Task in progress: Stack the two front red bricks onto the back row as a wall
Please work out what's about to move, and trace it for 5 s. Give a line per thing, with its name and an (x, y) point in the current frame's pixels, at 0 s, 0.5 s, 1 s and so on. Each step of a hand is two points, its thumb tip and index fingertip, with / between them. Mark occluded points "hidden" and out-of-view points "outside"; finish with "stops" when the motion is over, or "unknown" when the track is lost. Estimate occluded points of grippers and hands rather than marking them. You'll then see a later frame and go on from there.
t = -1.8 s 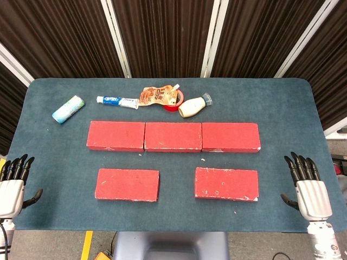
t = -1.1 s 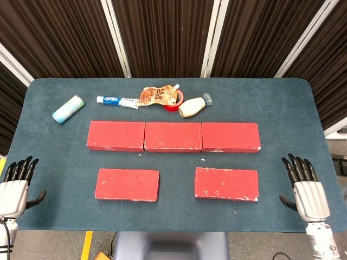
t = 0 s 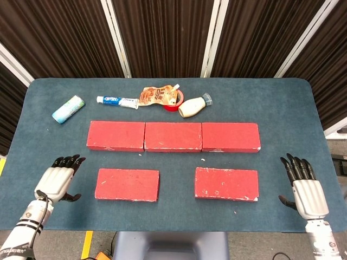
left robot hand: (81, 195)/(85, 158) (95, 201)/(100, 161) (105, 199)/(110, 160) (112, 201)/(115, 162) (121, 205)/(124, 167) (129, 206)/(132, 169) (133, 204)/(136, 167) (133, 203)/(137, 167) (133, 202)/(136, 166) (131, 200)/(134, 165) (129, 199)/(133, 164)

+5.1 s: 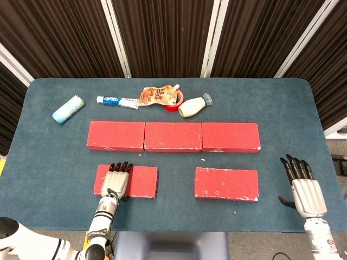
red brick: (126, 181) (124, 181) (120, 175) (124, 158) (133, 144) (136, 135) (136, 132) (138, 134) (145, 136) stops
left robot hand: (129, 198)/(132, 164) (128, 197)/(130, 163) (123, 192)/(125, 157) (127, 176)/(131, 140) (137, 160)/(141, 126) (141, 151)/(143, 117) (141, 148)/(142, 115) (143, 150)/(144, 116) (151, 152)/(151, 119) stops

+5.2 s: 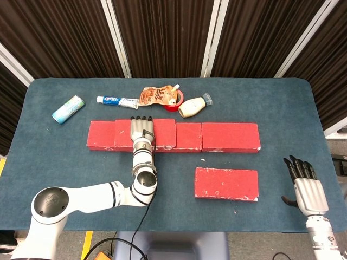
left robot hand: (152, 150)/(151, 116) (152, 149)/(151, 116) (153, 149)/(150, 116) (156, 145)/(157, 112) (131, 138)/(133, 103) (85, 136)/(85, 99) (40, 156)/(38, 121) (38, 165)/(38, 130) (42, 167)/(40, 131) stops
right robot hand: (282, 197)/(284, 159) (282, 197)/(284, 159) (282, 196)/(285, 158) (282, 196)/(284, 159) (280, 197)/(282, 160) (276, 199)/(277, 161) (263, 201)/(262, 163) (238, 204)/(231, 166) (227, 201)/(219, 163) (228, 202)/(220, 165) (228, 201)/(221, 165)

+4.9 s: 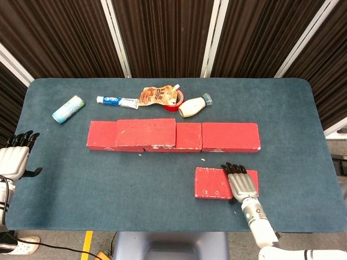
red brick: (227, 184) (226, 184) (223, 181) (218, 157) (223, 137) (217, 133) (211, 133) (207, 133) (205, 133) stops
left robot hand: (42, 168)/(39, 133) (41, 169)/(38, 134) (40, 170)/(37, 136) (40, 170)/(37, 136) (42, 170)/(39, 136) (42, 170)/(39, 137) (42, 170)/(39, 136) (40, 170)/(37, 137) (39, 171)/(36, 137) stops
right robot hand: (229, 201)/(221, 165) (227, 201)/(219, 166) (223, 198)/(216, 162) (220, 173)/(211, 138) (224, 153)/(214, 119) (219, 148)/(209, 116) (213, 148)/(203, 116) (209, 148)/(199, 116) (207, 147)/(197, 117) stops

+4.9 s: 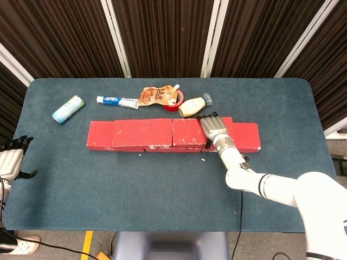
right robot hand: (205, 147)/(195, 116) (205, 148)/(195, 117) (205, 147)/(195, 116) (205, 147)/(196, 116) (205, 147)/(196, 116) (205, 147)/(195, 115) (204, 146)/(193, 114) (211, 141)/(202, 107) (231, 135)/(225, 100) (239, 136)/(232, 101) (237, 138)/(230, 104)

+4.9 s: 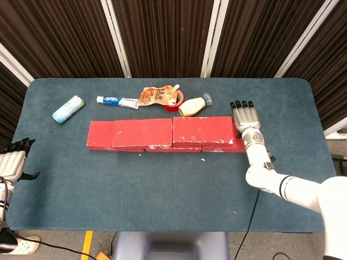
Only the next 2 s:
right robot hand: (237, 138)/(230, 103) (235, 139)/(226, 105) (233, 139)/(224, 105) (248, 154)/(243, 116) (260, 166)/(258, 126)

